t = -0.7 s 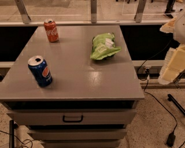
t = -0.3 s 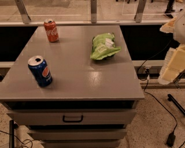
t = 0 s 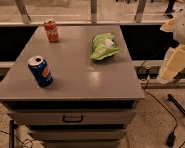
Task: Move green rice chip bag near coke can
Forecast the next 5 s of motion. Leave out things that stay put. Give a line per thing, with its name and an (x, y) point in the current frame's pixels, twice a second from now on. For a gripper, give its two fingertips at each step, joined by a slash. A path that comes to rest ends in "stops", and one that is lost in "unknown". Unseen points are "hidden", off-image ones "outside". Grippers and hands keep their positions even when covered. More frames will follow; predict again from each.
robot gripper with tan fingers: (160, 81)/(161, 29) (154, 76)/(164, 27) (147, 67)/(161, 24) (140, 58)/(155, 19) (133, 48)/(149, 15) (129, 49)/(143, 19) (125, 51)/(138, 22) (119, 55)/(130, 26) (113, 60)/(123, 30) (109, 63)/(118, 34) (107, 62)/(114, 39)

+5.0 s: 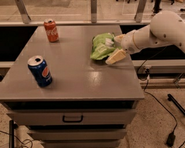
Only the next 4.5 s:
green rice chip bag: (104, 47) (104, 46) (103, 45) (98, 39) (92, 35) (84, 32) (79, 30) (75, 31) (72, 31) (70, 32)
robot gripper with tan fingers: (107, 62)/(114, 39) (108, 58)/(112, 42) (107, 53)/(110, 42) (101, 45)/(106, 36) (95, 39)/(100, 32) (87, 35)/(92, 28) (82, 34)/(87, 27) (78, 34)/(83, 27) (75, 34)/(79, 27) (73, 34)/(77, 27)

